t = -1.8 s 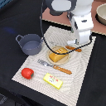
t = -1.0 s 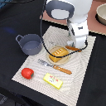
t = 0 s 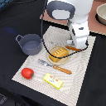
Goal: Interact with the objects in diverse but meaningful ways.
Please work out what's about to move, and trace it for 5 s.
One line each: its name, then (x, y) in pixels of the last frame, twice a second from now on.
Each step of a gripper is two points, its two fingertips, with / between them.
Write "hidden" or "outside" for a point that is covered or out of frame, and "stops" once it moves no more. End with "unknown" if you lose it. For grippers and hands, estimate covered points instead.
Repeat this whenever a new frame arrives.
white toy fish: (75, 42) (77, 40) (81, 32) (78, 27) (71, 25) (64, 28) (56, 33) (52, 32) (49, 32) (46, 31) (43, 29)
gripper: (75, 43)/(72, 37) (75, 42)/(74, 39) (81, 32)/(79, 29) (79, 23)/(78, 20) (71, 24)/(69, 21) (63, 28)/(62, 25) (56, 33)/(55, 30) (52, 32)/(51, 29) (49, 32)/(49, 29) (45, 31)/(45, 28) (42, 28)/(42, 26)

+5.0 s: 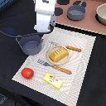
white toy fish: (43, 29) (42, 30) (38, 34) (34, 38) (32, 45) (31, 46) stops
gripper: (42, 28)/(42, 26) (38, 29)/(38, 26) (34, 33)/(34, 31) (29, 37)/(30, 34) (27, 38)/(28, 34) (27, 41)/(29, 31) (28, 41)/(30, 30) (33, 37)/(34, 27) (33, 37)/(34, 27) (32, 38)/(32, 28) (31, 39)/(32, 29)

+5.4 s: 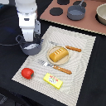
white toy fish: (31, 46) (31, 46) (31, 47) (33, 44) (42, 30) (50, 18) (54, 11) (56, 5) (56, 3) (55, 3) (55, 4)
gray two-handled pot: (30, 44) (30, 44) (31, 44) (32, 43) (39, 29) (48, 16) (51, 10) (54, 4) (54, 2) (54, 2) (54, 3)
gripper: (32, 39)/(32, 29) (32, 38)/(32, 31) (32, 36)/(32, 35) (34, 34)/(34, 34) (40, 19)/(40, 19) (48, 6)/(48, 6) (51, 1)/(51, 1) outside outside outside outside

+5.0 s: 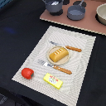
white toy fish: (55, 4) (55, 4) (55, 4) (56, 5) (56, 5) (56, 5) (57, 7) (57, 8) stops
gray two-handled pot: (54, 3) (54, 3) (54, 4) (54, 4) (55, 4) (55, 5) (56, 7) stops
gripper: outside outside outside outside outside outside outside (56, 0)/outside outside outside outside

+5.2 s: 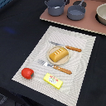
gripper: outside (62, 4)/outside (57, 16)/(55, 8) (50, 27)/(50, 18) (44, 37)/(46, 27) (38, 47)/(42, 35) (33, 54)/(39, 42) (27, 61)/(34, 47) (22, 69)/(31, 55) (21, 76)/(31, 61) (22, 78)/(32, 63)

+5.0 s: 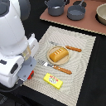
red toy tomato: (27, 73) (27, 74) (27, 74) (27, 74) (27, 76) hidden hidden hidden hidden hidden (75, 20)
gripper: (22, 78)/(32, 63) (22, 79)/(31, 64) (22, 80)/(31, 66) (22, 81)/(30, 69) (22, 80)/(28, 72) (31, 78)/(36, 68) (45, 62)/(49, 53) (57, 49)/(59, 40) (65, 40)/(65, 32) (71, 31)/(71, 24) (76, 22)/(75, 16)

